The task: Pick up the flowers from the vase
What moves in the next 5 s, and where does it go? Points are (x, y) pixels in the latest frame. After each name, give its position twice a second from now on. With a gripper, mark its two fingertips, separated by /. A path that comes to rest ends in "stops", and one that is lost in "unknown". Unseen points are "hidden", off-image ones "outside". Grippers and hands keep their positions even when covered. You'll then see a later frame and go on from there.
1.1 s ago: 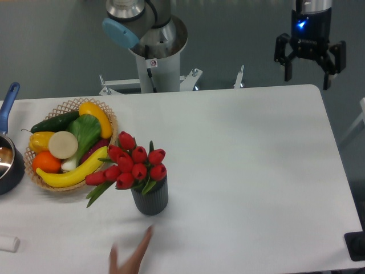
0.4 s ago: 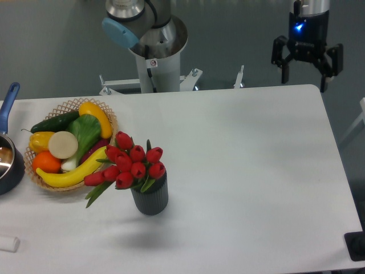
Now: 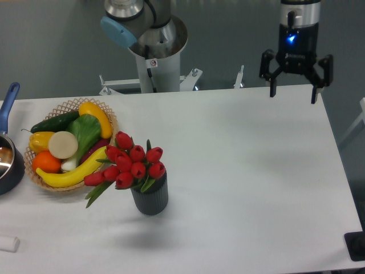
red tulip bouquet: (132, 170) (132, 170) (132, 170) (132, 170) (132, 170) (132, 170) (132, 170) (128, 171) (125, 174) (125, 172) (128, 165)
gripper: (311, 102)/(274, 96) (280, 123)/(245, 114) (246, 138)/(213, 125) (206, 153)/(177, 136) (179, 160)/(153, 140) (164, 170)/(141, 148) (156, 178)/(133, 154) (145, 185)/(123, 161) (140, 185)/(125, 169) (142, 184)/(130, 171) (143, 175)/(129, 162)

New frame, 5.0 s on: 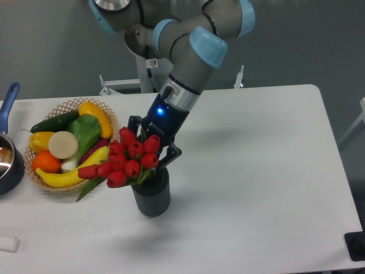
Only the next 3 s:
red tulip bouquet: (128, 165) (136, 150) (144, 136) (154, 121) (175, 111) (206, 103) (236, 104)
gripper: (143, 175)/(129, 162) (147, 162)/(131, 150) (152, 152)/(134, 139) (161, 140)/(142, 126) (173, 132)/(152, 118) (203, 125)/(180, 112) (270, 131)/(245, 122)

